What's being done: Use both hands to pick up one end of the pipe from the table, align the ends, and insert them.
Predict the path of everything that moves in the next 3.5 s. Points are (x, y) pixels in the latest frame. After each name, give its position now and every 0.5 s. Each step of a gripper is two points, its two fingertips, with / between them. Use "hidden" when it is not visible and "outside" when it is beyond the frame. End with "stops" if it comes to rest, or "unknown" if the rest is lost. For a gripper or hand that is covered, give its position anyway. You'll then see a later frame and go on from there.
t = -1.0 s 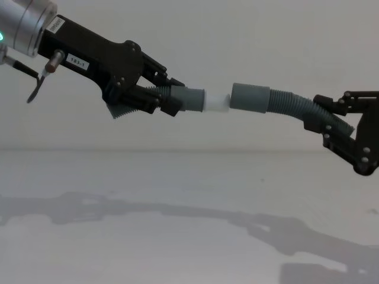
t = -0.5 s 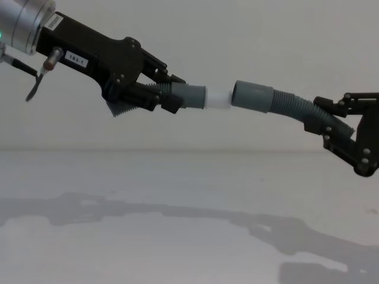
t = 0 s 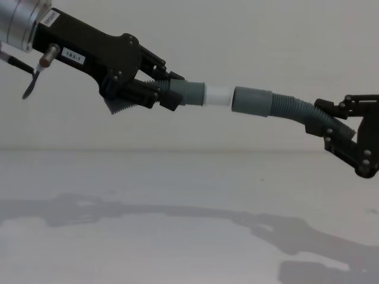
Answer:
gray hose with white connector: (166, 94) (166, 95) (167, 96) (168, 97) (169, 97) (172, 96) (174, 96) (175, 96)
gray hose with wide socket: (292, 108) (291, 108) (290, 106) (288, 105) (287, 104) (286, 102) (285, 99) (285, 96)
robot's left gripper: (184, 86)/(181, 101) (182, 86)/(180, 100) (184, 88)/(182, 102) (185, 89)/(183, 103) (187, 90)/(185, 104) (191, 87)/(188, 101) (193, 88)/(190, 102) (194, 88)/(191, 102)
robot's right gripper: (305, 122)/(312, 108) (304, 122)/(311, 109) (302, 119)/(309, 106) (301, 118)/(308, 105) (300, 118)/(307, 105) (299, 115)/(306, 102) (300, 112)/(306, 98) (300, 109)/(306, 95)

